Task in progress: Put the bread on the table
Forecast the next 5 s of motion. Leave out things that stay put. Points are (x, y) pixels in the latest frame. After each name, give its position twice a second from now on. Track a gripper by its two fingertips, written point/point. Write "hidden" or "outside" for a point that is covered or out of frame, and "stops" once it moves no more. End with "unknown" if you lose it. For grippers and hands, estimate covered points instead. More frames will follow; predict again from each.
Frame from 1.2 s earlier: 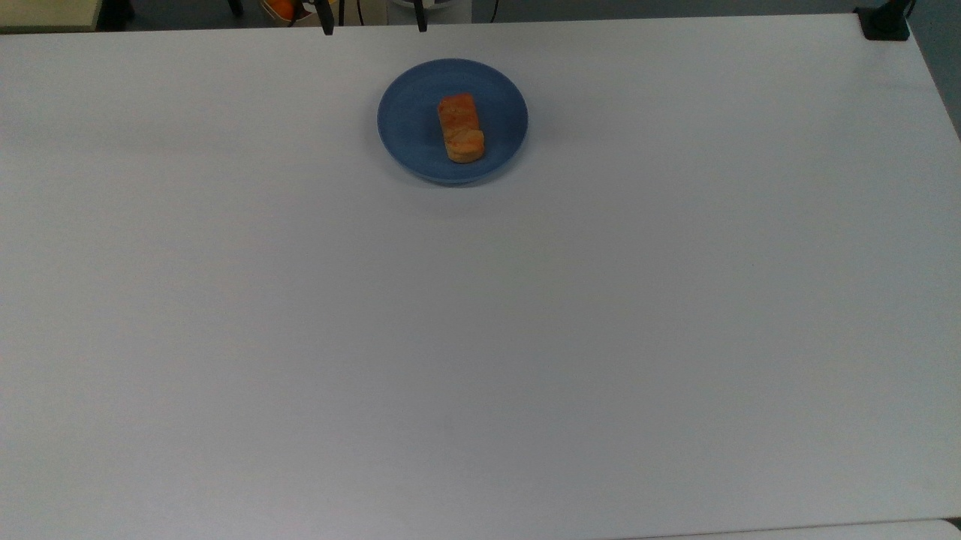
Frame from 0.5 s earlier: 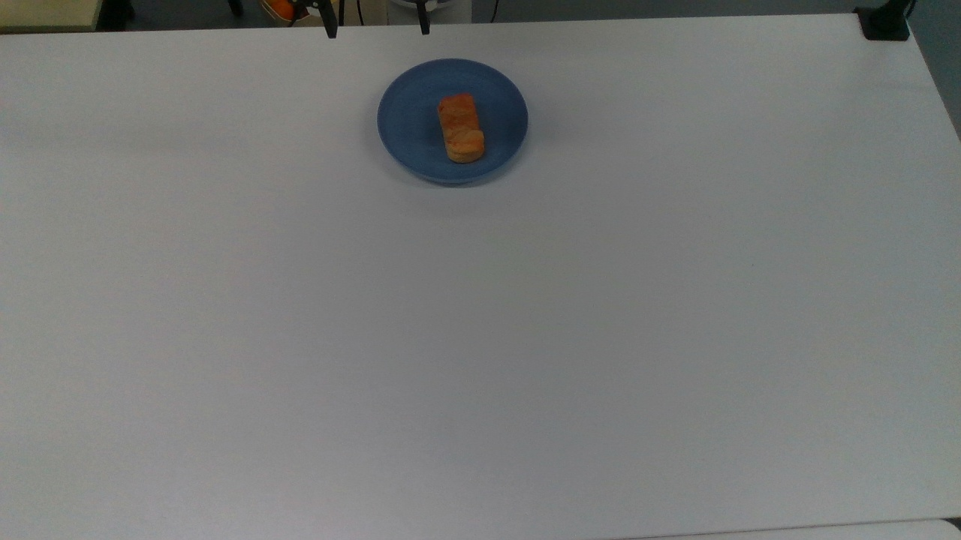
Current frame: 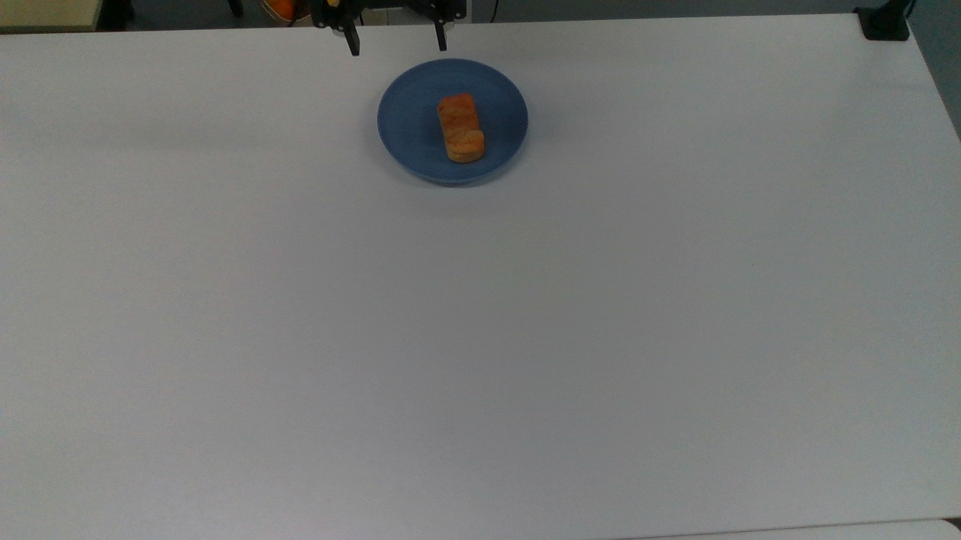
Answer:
golden-brown bread: (461, 127) (461, 127) (461, 127) (461, 127) (461, 127) (461, 127) (459, 125) (453, 123) (438, 143) (415, 202) (410, 275)
gripper: (362, 57)/(439, 53) (412, 71)/(481, 61) (430, 70)/(493, 59) (440, 83)/(499, 71) (432, 108)/(488, 96) (437, 125)/(488, 113) (446, 123)/(473, 117) (442, 115)/(466, 109) (417, 132)/(445, 127) (397, 201)/(430, 196) (389, 308)/(421, 304)

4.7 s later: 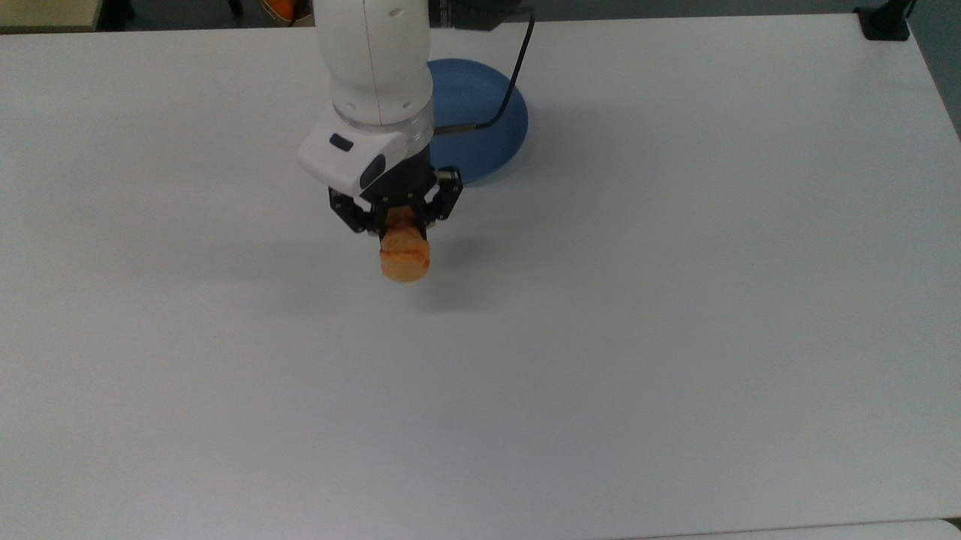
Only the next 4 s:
golden-brown bread: (402, 243) (417, 301) (425, 343) (426, 355) stops
gripper: (387, 247)/(420, 242) (400, 326)/(432, 321) (410, 342)/(441, 337) (408, 349)/(446, 343) (390, 350)/(457, 339) (354, 264)/(430, 256) (316, 81)/(400, 88) outside outside

